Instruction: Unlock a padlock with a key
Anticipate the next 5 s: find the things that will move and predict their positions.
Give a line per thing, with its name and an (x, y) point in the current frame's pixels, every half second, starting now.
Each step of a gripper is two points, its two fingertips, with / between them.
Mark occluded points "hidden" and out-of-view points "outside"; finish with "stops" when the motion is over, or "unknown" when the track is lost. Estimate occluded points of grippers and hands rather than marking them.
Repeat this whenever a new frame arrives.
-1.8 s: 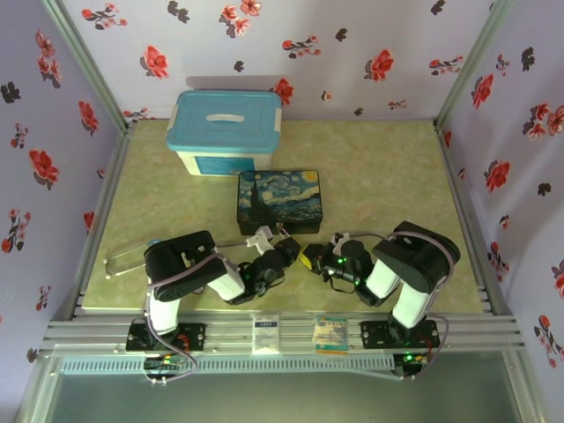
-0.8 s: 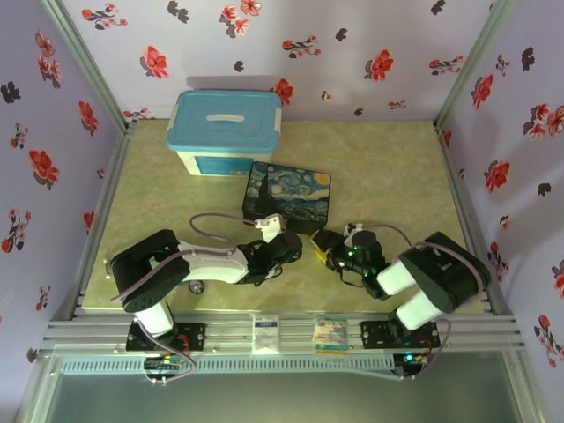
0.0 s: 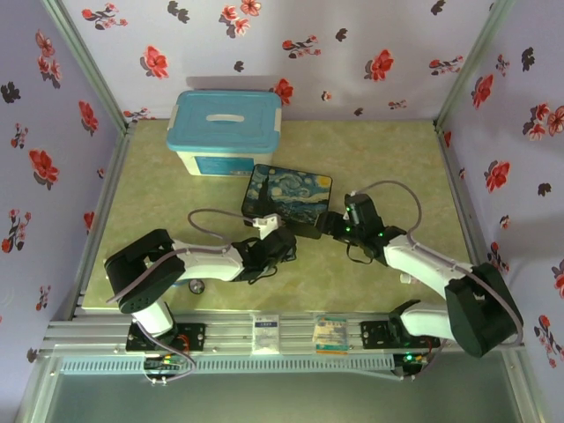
Starry Night tin box: (287, 201) (276, 202) (271, 201) stops
robot's left gripper: (287, 243)/(291, 242) (274, 250)/(282, 249) (271, 249)/(277, 249) (270, 249)/(275, 250) (267, 247)/(273, 250) (275, 250)/(282, 254) (254, 235)/(284, 241) (224, 238)/(250, 233) (220, 244)/(242, 235) (220, 248)/(241, 238) (219, 249)/(239, 239)
robot's right gripper: (321, 221)/(336, 226) (311, 215)/(326, 218) (305, 212)/(319, 215) (303, 210)/(316, 213) (305, 210)/(318, 213) (310, 210)/(323, 213) (318, 222)/(346, 227) (279, 247)/(307, 251) (268, 244)/(290, 251) (263, 243)/(281, 251) (265, 245)/(280, 251)

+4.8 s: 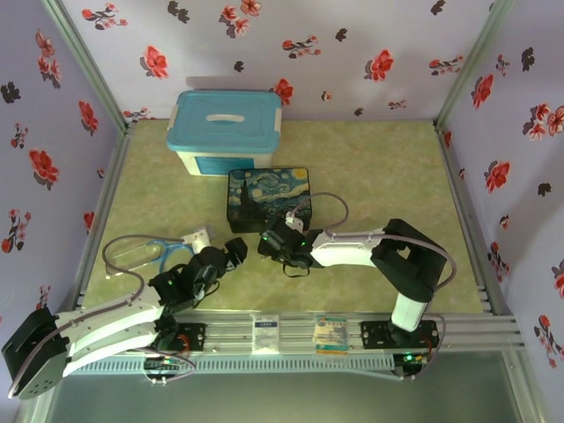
small metal key: (264, 256) (263, 256) (262, 256) (261, 255) (251, 244) hidden hidden hidden (258, 244) hidden hidden
robot's right gripper: (264, 245)/(281, 251) (264, 244)/(278, 249) (261, 244)/(275, 248) (262, 243)/(273, 246) (255, 240)/(265, 243) (255, 241)/(268, 242) (251, 243)/(269, 242) (265, 243)/(282, 242) (277, 247)/(299, 248) (260, 233)/(284, 238) (264, 234)/(287, 238)

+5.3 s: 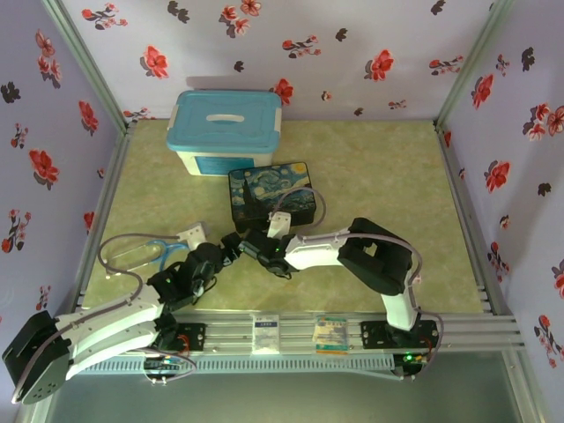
robot's left gripper: (212, 244)/(234, 234) (215, 244)/(236, 233) (216, 245)/(237, 234) (217, 245)/(237, 234) (216, 246)/(237, 235) (216, 246)/(237, 235) (217, 245)/(238, 235) (231, 211)/(255, 206) (251, 197)/(272, 199) (253, 195)/(270, 196) (253, 195)/(269, 196)
robot's right gripper: (262, 234)/(286, 238) (265, 236)/(287, 239) (270, 241)/(289, 244) (275, 244)/(291, 247) (280, 244)/(291, 246) (280, 244)/(292, 245) (283, 243)/(291, 244) (284, 243)/(291, 244) (283, 242)/(289, 243) (279, 237)/(284, 240) (277, 234)/(280, 236)

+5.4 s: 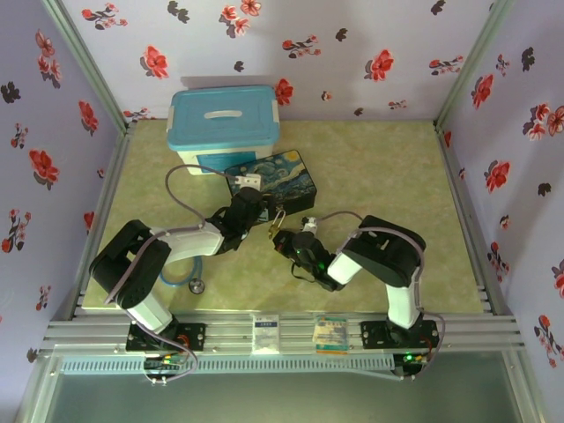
robot's right gripper: (276, 233)/(276, 233) (282, 234)/(282, 234) (286, 228)/(290, 231) (278, 231)/(293, 233) (272, 230)/(288, 231) (263, 225)/(276, 225) (267, 235)/(271, 235) (273, 239)/(275, 240) (271, 237)/(273, 238) (270, 230)/(272, 231) (265, 219)/(267, 220)

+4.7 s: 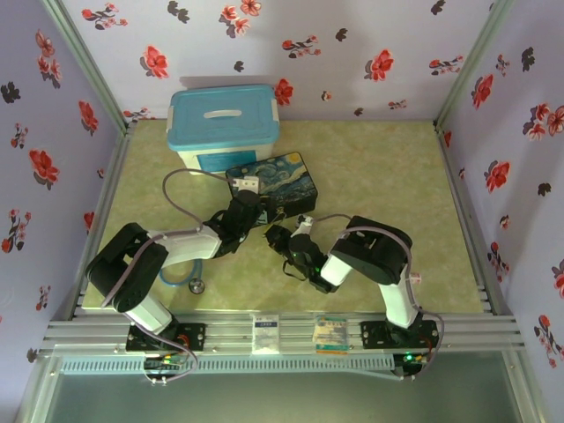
brass padlock: (274, 224) hidden hidden hidden (282, 224) hidden hidden hidden (293, 227) hidden (293, 223)
small metal key: (265, 235) hidden hidden hidden hidden hidden hidden hidden (286, 241) hidden hidden
robot's left gripper: (255, 198)/(266, 199) (254, 199)/(265, 199) (260, 201)/(271, 202) (255, 204)/(272, 209) (245, 205)/(265, 216) (249, 205)/(267, 219) (253, 207)/(267, 219) stops
robot's right gripper: (268, 226)/(269, 227) (262, 217)/(264, 218) (274, 217)/(276, 219) (276, 224)/(277, 225) (277, 227)/(279, 228) (277, 226)/(279, 228) (281, 228)/(282, 230) (289, 232)/(290, 234) (292, 233)/(293, 235) (285, 231)/(285, 233) (285, 225)/(287, 227)

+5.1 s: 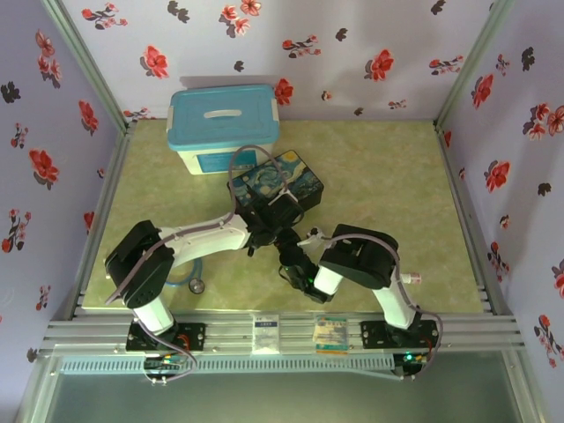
Starry Night tin box: (276, 191) (275, 191) (279, 191) (284, 191) (290, 192) (297, 193) (303, 194) (308, 194) stops
brass padlock: (293, 223) (298, 216) (302, 213) (307, 211) (312, 214) (317, 217) (322, 217) stops
robot's left gripper: (256, 206)/(269, 218) (258, 207)/(271, 219) (264, 207)/(277, 219) (266, 207)/(279, 219) (270, 208)/(283, 220) (270, 209)/(283, 220) (272, 209)/(284, 220) (274, 208)/(286, 219) (267, 207)/(283, 222) (305, 174)/(319, 186) (302, 189)/(313, 197)
robot's right gripper: (285, 224)/(286, 226) (290, 216)/(292, 217) (300, 216)/(301, 217) (304, 215)/(304, 217) (308, 218)/(309, 219) (312, 219)/(312, 220) (320, 220)/(320, 222) (323, 223)/(324, 225) (323, 222)/(323, 224) (318, 222)/(319, 224) (318, 221)/(318, 223)

